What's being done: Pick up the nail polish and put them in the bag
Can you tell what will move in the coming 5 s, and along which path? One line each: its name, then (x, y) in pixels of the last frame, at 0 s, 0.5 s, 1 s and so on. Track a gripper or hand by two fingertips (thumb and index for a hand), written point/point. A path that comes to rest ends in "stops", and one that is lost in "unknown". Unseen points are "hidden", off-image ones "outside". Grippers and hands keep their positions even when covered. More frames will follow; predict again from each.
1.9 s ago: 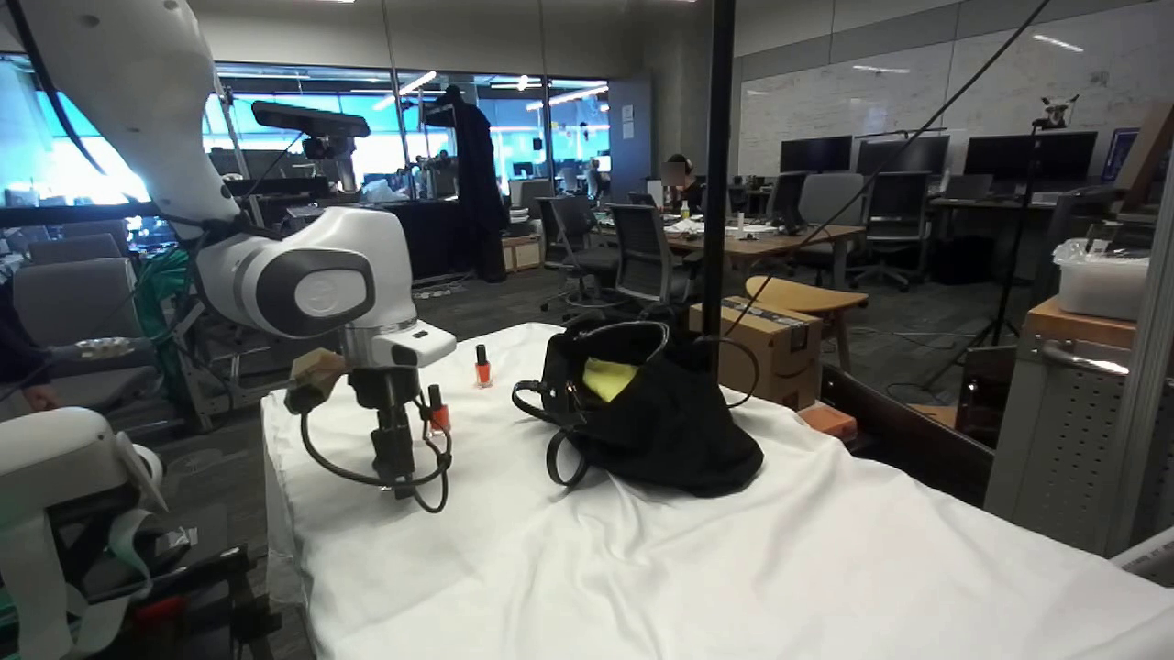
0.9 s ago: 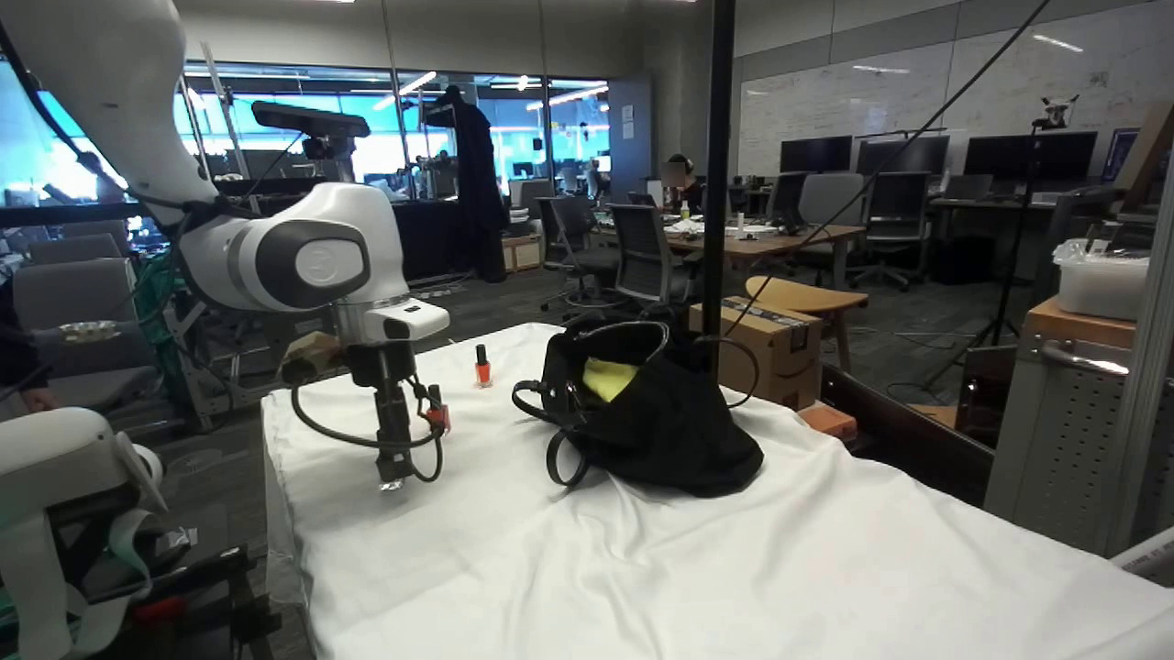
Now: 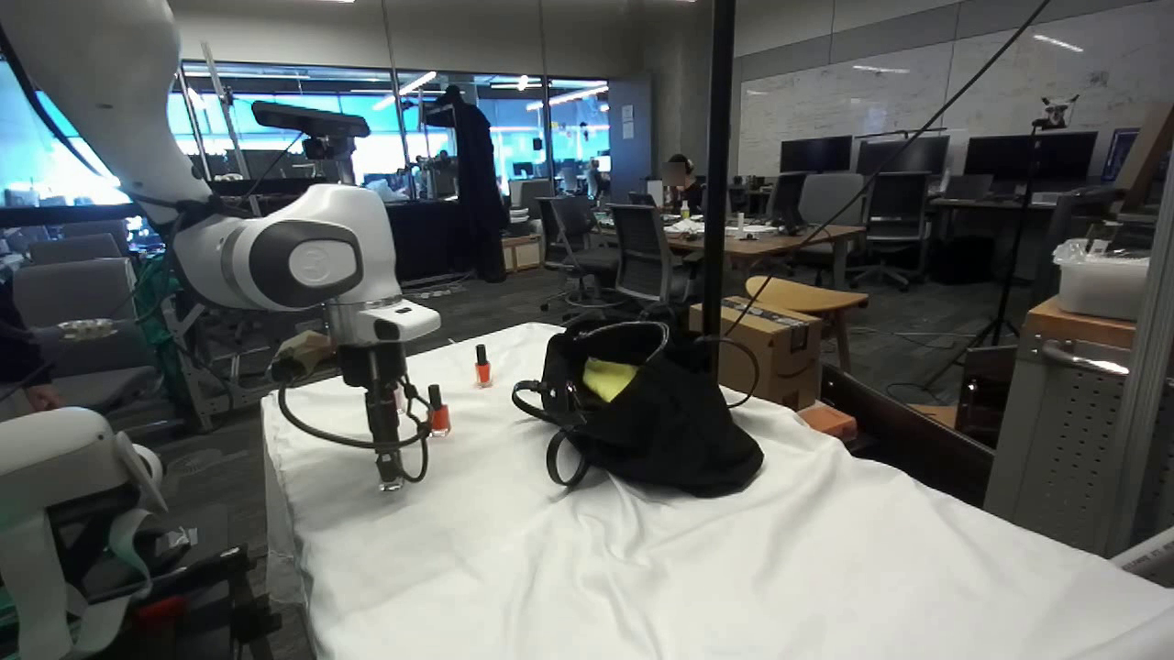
dark nail polish bottle: (391, 460) (391, 460) (391, 460) (391, 460) (391, 460) (392, 460) (417, 443) (469, 389) (510, 366) (547, 352) (584, 337)
gripper: (395, 473)/(389, 445) (391, 479)/(385, 451) (398, 480)/(387, 450) (397, 480)/(387, 449) (396, 482)/(389, 459) (398, 483)/(395, 469) (418, 471)/(414, 459) (478, 409)/(471, 402) (531, 360)/(520, 356) (572, 348)/(557, 344) (600, 349)/(584, 346)

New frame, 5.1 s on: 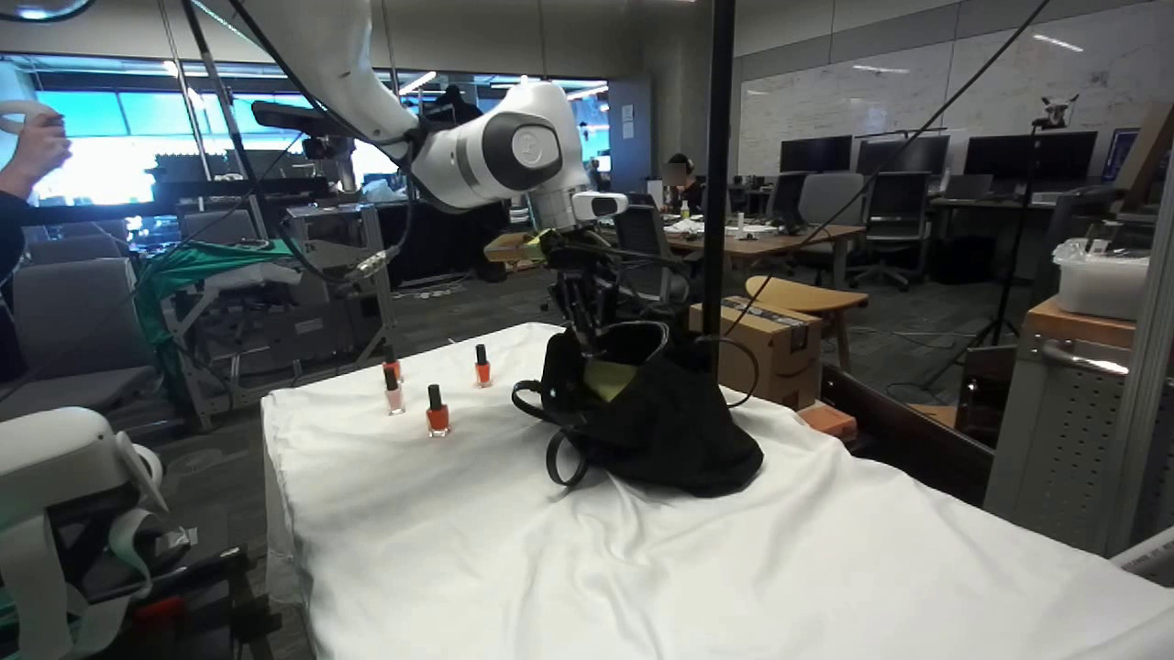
dark nail polish bottle: (589, 335) hidden (589, 398) stops
human hand on the right: outside outside outside outside outside (27, 401)/(20, 414) (81, 383)/(70, 398) stops
gripper: (604, 350)/(588, 347) (634, 353)/(609, 350) (640, 346)/(602, 343) (588, 335)/(556, 334) (518, 346)/(498, 341) (467, 382)/(459, 367) (447, 384)/(445, 363) (441, 384)/(445, 360) (436, 407)/(443, 381) (435, 426)/(441, 398) (441, 437)/(445, 407)

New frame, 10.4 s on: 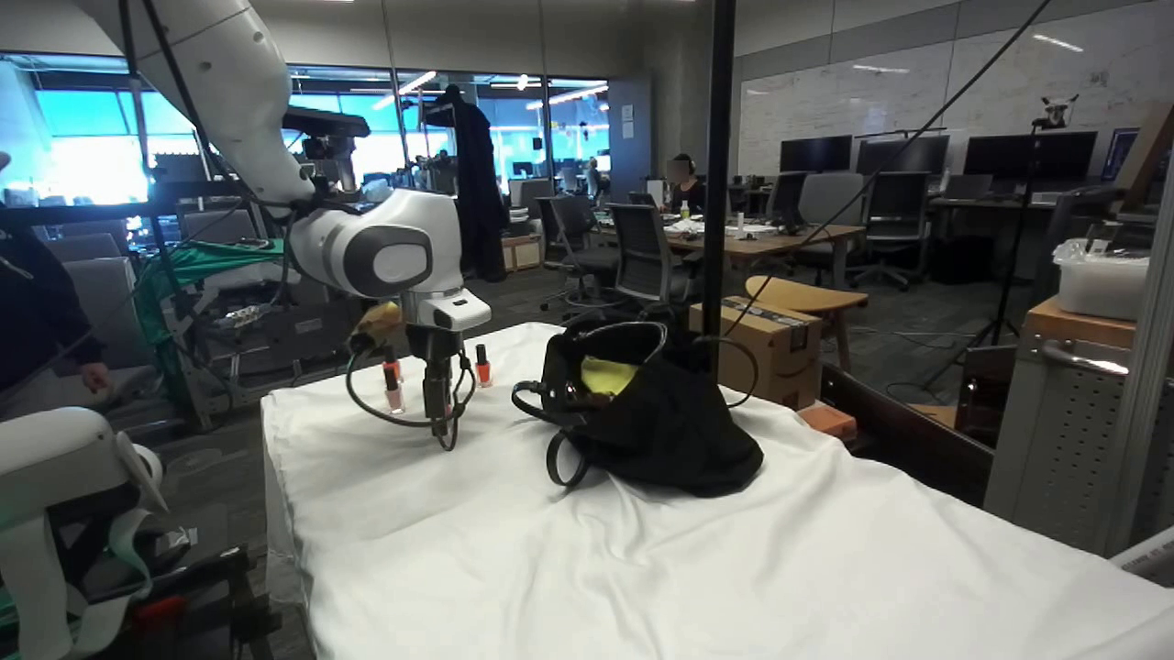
red nail polish bottle: (437, 411) (438, 410) (440, 409) (479, 380) (534, 349) (579, 337) (605, 343) (609, 357) (614, 372) stops
human hand on the right: (112, 376)/(105, 391) (114, 375)/(106, 390) (116, 374)/(108, 389) (100, 388)/(93, 402) (83, 397)/(74, 408) (69, 399)/(59, 409) (64, 397)/(55, 408) (78, 393)/(70, 405) (92, 389)/(84, 403) (102, 385)/(95, 400) (108, 381)/(101, 398)
human hand on the left: outside outside outside (2, 97)/(11, 104) (5, 93)/(26, 99) (22, 102)/(53, 106) (40, 117)/(75, 119) outside outside outside outside
gripper: (441, 433)/(445, 408) (442, 428)/(444, 416) (444, 427)/(446, 416) (476, 403)/(478, 394) (542, 374)/(542, 365) (592, 351)/(589, 344) (616, 361)/(609, 355) (628, 360)/(612, 349) (614, 360)/(596, 349) (570, 368)/(557, 357) (506, 368)/(499, 356)

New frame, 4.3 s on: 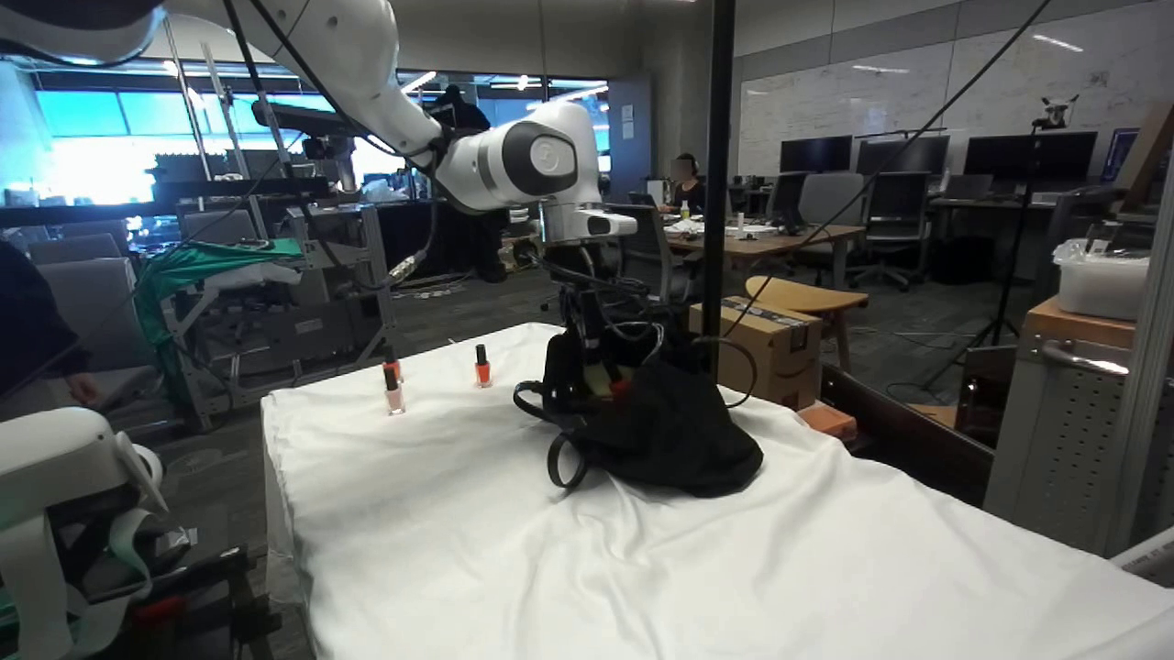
gripper: (594, 364)/(578, 353) (537, 369)/(528, 357) (474, 367)/(466, 355) (444, 371)/(435, 359) (437, 378)/(428, 362) (425, 390)/(414, 372) (415, 401)/(403, 382) (407, 411)/(395, 391) (406, 417)/(393, 395) (402, 417)/(389, 395) (403, 398)/(388, 380)

